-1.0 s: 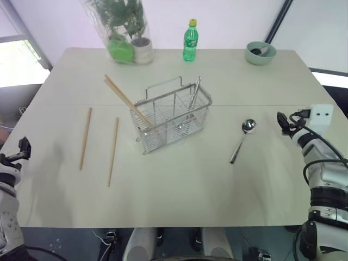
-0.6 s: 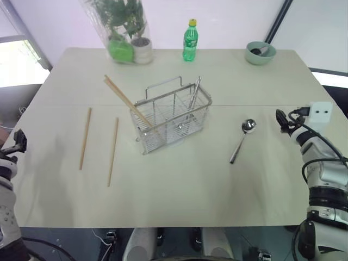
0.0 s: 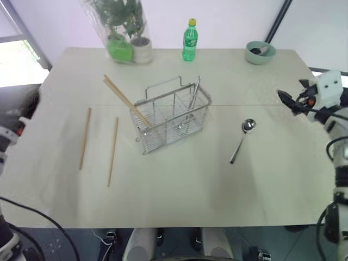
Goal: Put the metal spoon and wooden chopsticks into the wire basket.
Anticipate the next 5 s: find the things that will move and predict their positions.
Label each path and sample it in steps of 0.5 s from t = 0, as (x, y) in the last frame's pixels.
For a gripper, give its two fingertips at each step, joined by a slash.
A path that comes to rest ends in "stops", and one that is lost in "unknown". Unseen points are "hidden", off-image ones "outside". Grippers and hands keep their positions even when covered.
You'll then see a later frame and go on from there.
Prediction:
metal spoon: (243, 141) (238, 139) (238, 139) (231, 134) (222, 128) (213, 122) (189, 57) (183, 101) (183, 101) (189, 101) (189, 101)
left gripper: (37, 90)/(28, 94) (138, 126)/(151, 157) (147, 129)/(159, 162) (145, 116)/(158, 148) (140, 100)/(155, 131) (136, 84)/(152, 114) (139, 75)/(156, 105) (132, 71)/(151, 101) (23, 19)/(56, 17) (70, 113)/(87, 113) (80, 120)/(91, 120)
right gripper: (278, 91)/(299, 80) (254, 123)/(251, 103) (245, 136)/(235, 127) (232, 132)/(227, 126) (218, 126)/(216, 121) (204, 120)/(206, 116) (185, 44)/(189, 39) (182, 68)/(194, 55) (217, 51)/(222, 34) (215, 109)/(214, 84) (219, 107)/(221, 83)

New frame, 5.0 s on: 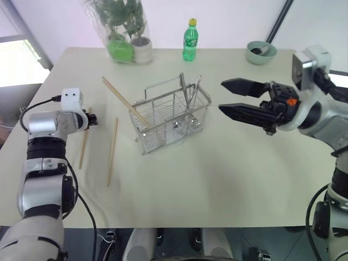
wooden chopstick: (85, 138) (86, 110) (96, 29) (133, 44) (153, 61) (178, 91) (183, 109) (185, 109) (188, 109) stops
wooden chopstick: (112, 152) (112, 152) (114, 151) (114, 151) (114, 151) (114, 151) (114, 151) (115, 150) (117, 150) (116, 147) (73, 30)
left gripper: (80, 120)/(91, 120) (83, 115)/(87, 115) outside outside (153, 1)/(158, 2) (141, 4)/(169, 0) outside (98, 116)/(116, 119) (113, 129)/(122, 129) (114, 129)/(118, 129) outside
right gripper: (219, 107)/(221, 83) (223, 103)/(227, 82) (226, 98)/(230, 79) (226, 93)/(233, 76) (227, 89)/(235, 74) (229, 87)/(237, 73) (229, 85)/(237, 71) (225, 89)/(232, 74) (227, 98)/(234, 82) (228, 96)/(235, 79) (229, 91)/(235, 74)

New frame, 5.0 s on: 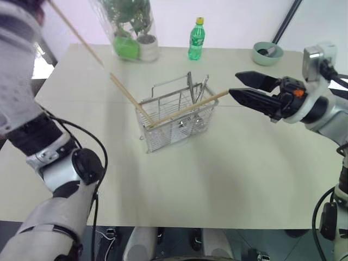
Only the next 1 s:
wooden chopstick: (73, 30) (153, 35) (162, 75)
left gripper: outside (145, 0)/(151, 0) (161, 23)/(169, 25)

